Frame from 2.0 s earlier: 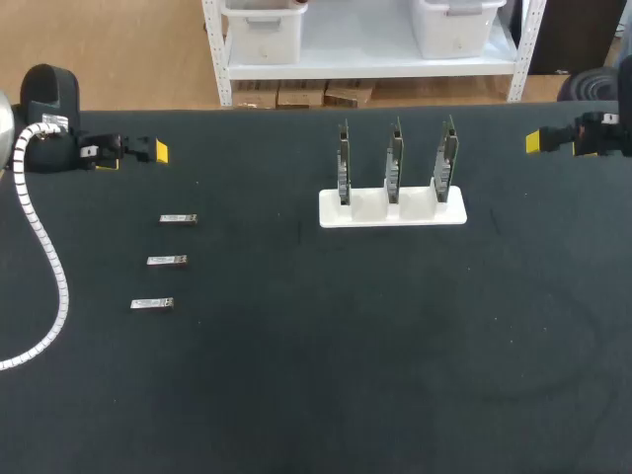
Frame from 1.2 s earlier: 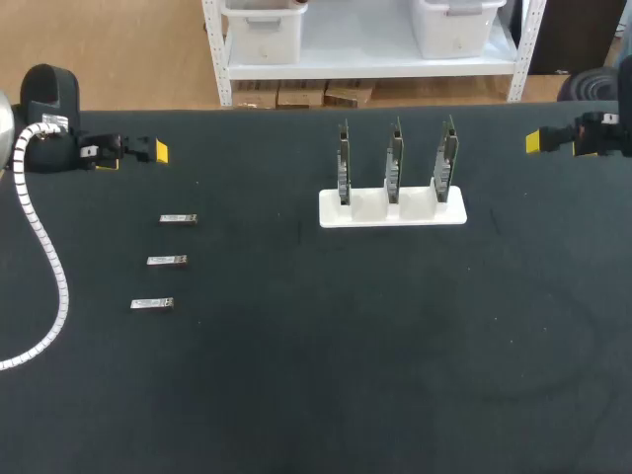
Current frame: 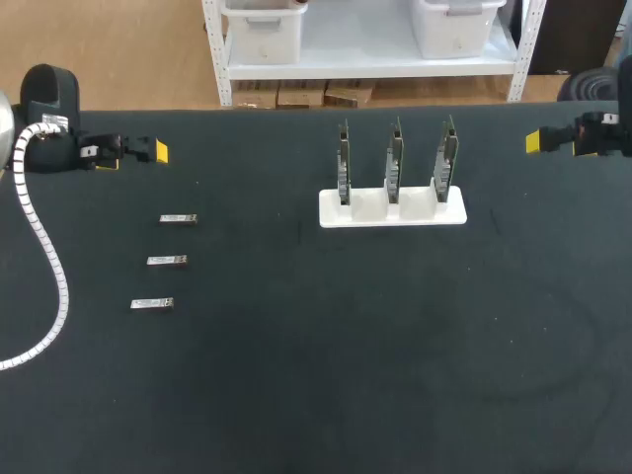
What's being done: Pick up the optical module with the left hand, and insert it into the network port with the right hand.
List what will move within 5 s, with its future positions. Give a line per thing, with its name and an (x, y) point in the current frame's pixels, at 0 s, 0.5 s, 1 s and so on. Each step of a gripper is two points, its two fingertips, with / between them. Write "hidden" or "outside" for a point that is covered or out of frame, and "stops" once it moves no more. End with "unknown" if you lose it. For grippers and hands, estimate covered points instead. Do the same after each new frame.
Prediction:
robot's left gripper: (116, 163)/(162, 157) (116, 160)/(162, 162) (122, 161)/(161, 187) (126, 160)/(150, 195) (127, 158)/(150, 192) (138, 167)/(145, 217) (152, 170)/(151, 219) (159, 189)/(155, 237) (168, 190)/(166, 238) (168, 190)/(166, 235) (169, 197)/(168, 240)

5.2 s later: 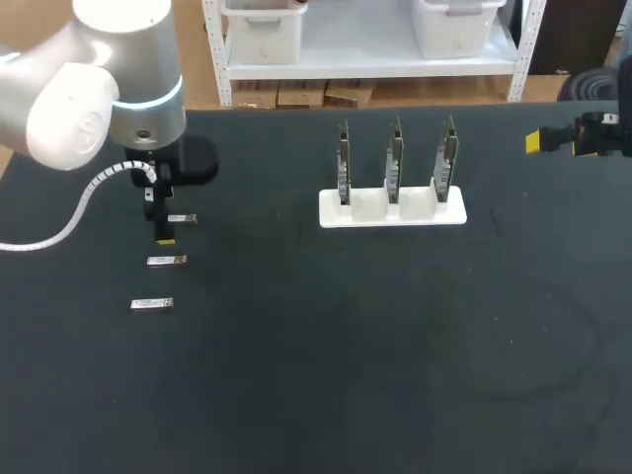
silver optical module: (179, 219) (179, 219) (179, 219) (179, 219) (180, 218) (193, 168) (207, 113) (221, 75) (250, 46) (277, 41) (296, 48)
robot's left gripper: (167, 197)/(167, 240) (169, 200)/(170, 240) (166, 201)/(168, 241) (166, 204)/(168, 238) (166, 218)/(166, 223) (179, 188)/(180, 193) (174, 99)/(176, 103) (178, 99)/(180, 104) (258, 58)/(259, 63) (277, 62)/(278, 67) (281, 62)/(282, 67)

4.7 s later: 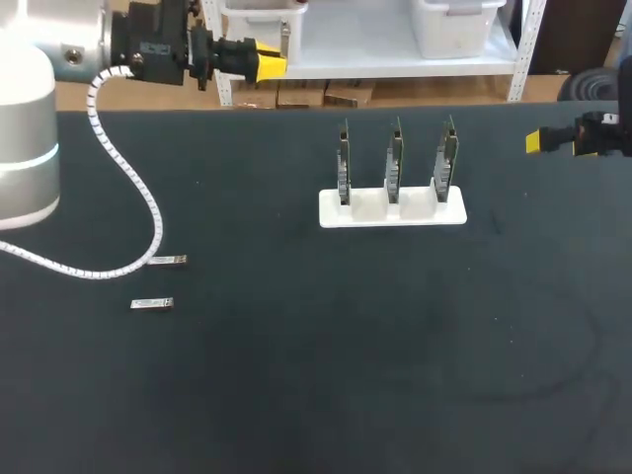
silver optical module: (284, 43) (303, 52) (322, 60) (336, 70) (342, 84) (346, 90) (351, 88) (348, 92) (350, 92) (350, 96) (350, 99)
robot's left gripper: (282, 61)/(283, 65) (294, 62)/(295, 66) (337, 79)/(337, 84) (335, 86)/(335, 91) (340, 97)/(340, 102) (344, 103)/(344, 108) (348, 102)/(348, 107) (344, 107)/(344, 111) (347, 106)/(348, 110) (347, 109)/(347, 113) (348, 113)/(349, 117)

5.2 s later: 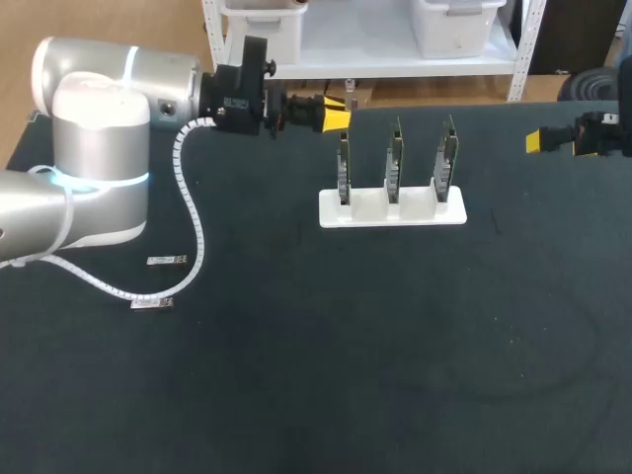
robot's right gripper: (531, 147)/(574, 150) (531, 147)/(574, 150) (531, 147)/(574, 150) (528, 127)/(568, 117) (495, 114)/(527, 104) (499, 113)/(524, 105) (456, 101)/(471, 78) (423, 107)/(427, 82) (403, 106)/(397, 80) (382, 105)/(375, 77) (368, 106)/(359, 78)

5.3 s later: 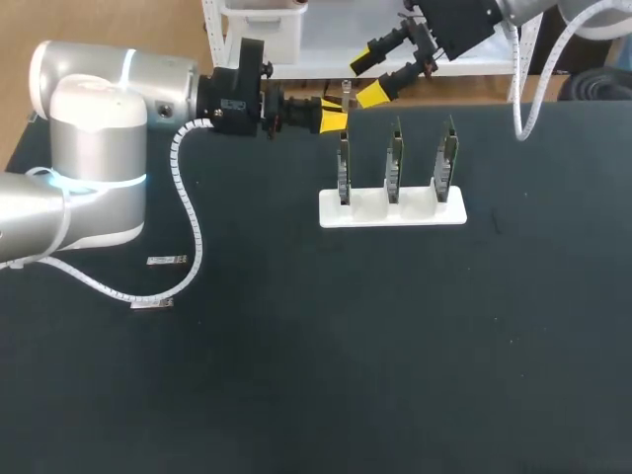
robot's right gripper: (360, 100)/(353, 71) (356, 105)/(348, 78) (351, 106)/(342, 78) (344, 103)/(337, 76) (341, 102)/(335, 75) (344, 102)/(338, 76) (345, 103)/(338, 76) (344, 102)/(338, 79) (341, 93)/(340, 88) stops

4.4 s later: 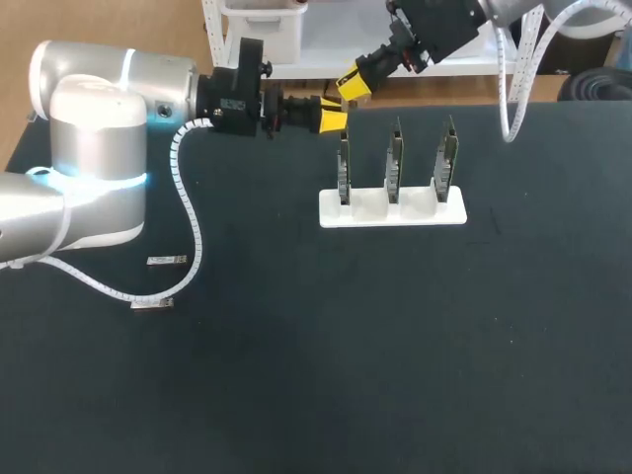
robot's left gripper: (343, 114)/(344, 119) (342, 105)/(346, 130) (338, 99)/(341, 133) (326, 101)/(328, 143) (325, 108)/(327, 149) (320, 112)/(322, 152) (323, 111)/(324, 152) (322, 110)/(326, 150) stops

